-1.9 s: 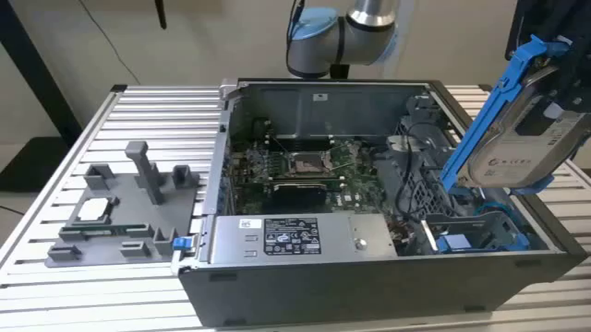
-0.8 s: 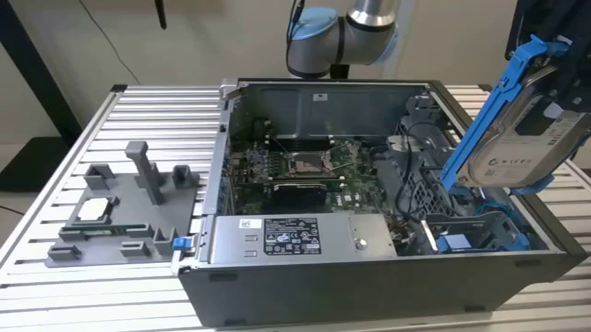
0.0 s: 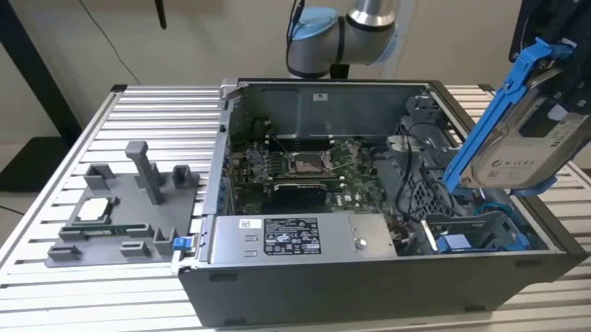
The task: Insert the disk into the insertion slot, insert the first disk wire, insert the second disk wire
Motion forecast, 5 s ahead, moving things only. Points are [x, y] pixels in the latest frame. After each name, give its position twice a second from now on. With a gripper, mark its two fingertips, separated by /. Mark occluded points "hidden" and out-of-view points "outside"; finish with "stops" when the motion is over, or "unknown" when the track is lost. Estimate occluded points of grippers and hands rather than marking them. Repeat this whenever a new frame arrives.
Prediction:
hard disk in blue caddy: [525, 123] [522, 131] [519, 140] [513, 148] [512, 149] [511, 151] [508, 156] [502, 164] [499, 170] [496, 175] [493, 180]
gripper: [521, 126]/[521, 126] [518, 134]/[518, 134] [514, 141]/[514, 141] [510, 148]/[510, 148] [508, 151]/[508, 151] [508, 151]/[508, 151] [504, 156]/[504, 156] [501, 163]/[501, 163] [498, 170]/[498, 170] [496, 176]/[496, 176] [492, 182]/[492, 182]

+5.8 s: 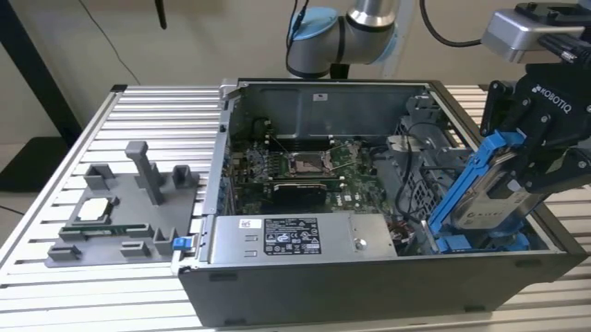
hard disk in blue caddy: [488, 187] [484, 193] [481, 197] [479, 200] [479, 200] [468, 222] [456, 243] stops
gripper: [490, 188]/[490, 188] [487, 193]/[487, 193] [483, 198]/[483, 198] [481, 201]/[481, 201] [481, 201]/[481, 201] [468, 166]/[511, 225] [472, 160]/[516, 219] [470, 152]/[513, 209] [464, 148]/[505, 202] [458, 147]/[497, 200] [453, 144]/[489, 195]

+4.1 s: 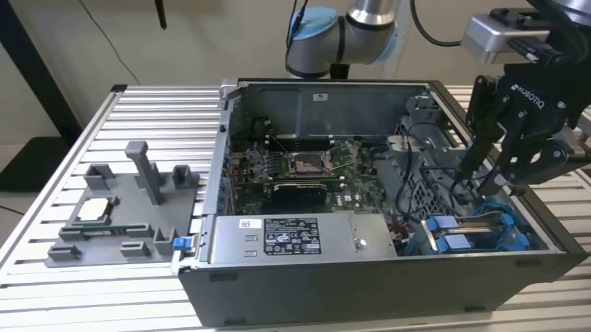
gripper: [463, 148]/[504, 202] [457, 146]/[494, 198] [452, 144]/[488, 194] [461, 173]/[461, 173] [461, 174]/[461, 174] [461, 174]/[461, 174] [462, 176]/[462, 176] [462, 176]/[462, 176] [462, 176]/[462, 176] [463, 176]/[463, 176] [467, 179]/[467, 179]

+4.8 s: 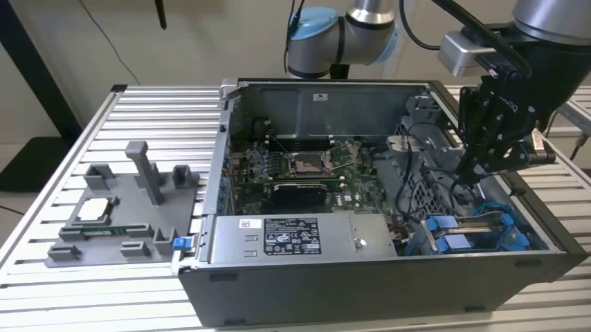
black disk wire: [445, 172] [446, 173] [448, 173] [449, 173] [450, 174] [450, 174] [451, 175] [453, 175] [454, 175] [457, 177] [461, 179]
gripper: [465, 178]/[465, 178] [468, 180]/[468, 180] [471, 181]/[471, 181] [473, 183]/[473, 183] [474, 183]/[474, 183] [474, 183]/[474, 183] [476, 184]/[476, 184] [478, 186]/[478, 186] [481, 187]/[481, 187] [486, 191]/[486, 191] [490, 197]/[490, 197]

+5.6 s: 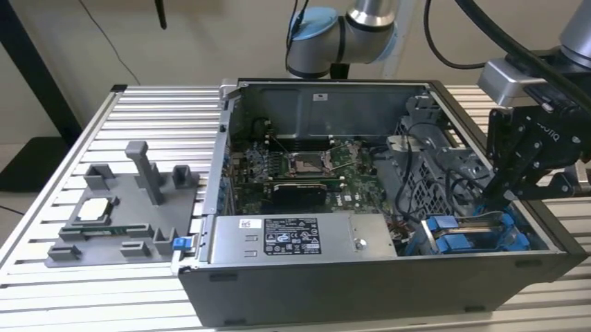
gripper: [494, 202]/[494, 202] [494, 202]/[494, 202] [494, 203]/[494, 203] [496, 206]/[496, 206] [496, 209]/[496, 209] [496, 209]/[496, 209] [496, 210]/[496, 210] [496, 212]/[496, 212] stops

